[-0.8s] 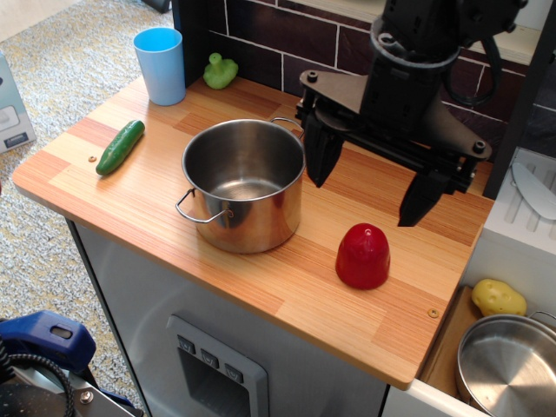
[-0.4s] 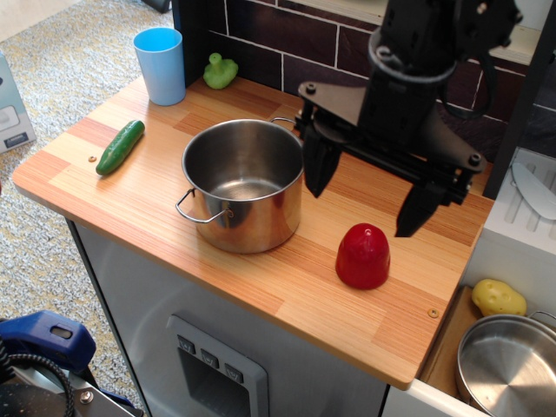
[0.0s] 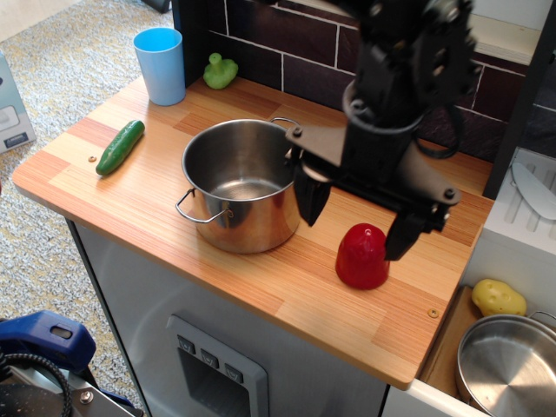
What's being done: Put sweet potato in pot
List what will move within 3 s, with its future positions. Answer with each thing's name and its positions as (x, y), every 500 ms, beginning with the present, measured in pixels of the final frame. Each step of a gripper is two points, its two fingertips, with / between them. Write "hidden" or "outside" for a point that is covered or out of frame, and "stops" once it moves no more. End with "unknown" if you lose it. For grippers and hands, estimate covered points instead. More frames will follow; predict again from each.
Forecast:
red toy sweet potato piece: (363, 257) (366, 259) (370, 260) (373, 261) (370, 215) (348, 160) (296, 136)
black robot gripper: (309, 224)/(392, 259) (320, 236)/(395, 266) (332, 248)/(399, 274) (343, 260)/(402, 281) (338, 215)/(399, 241) (314, 159)/(377, 192) (264, 132)/(323, 169)

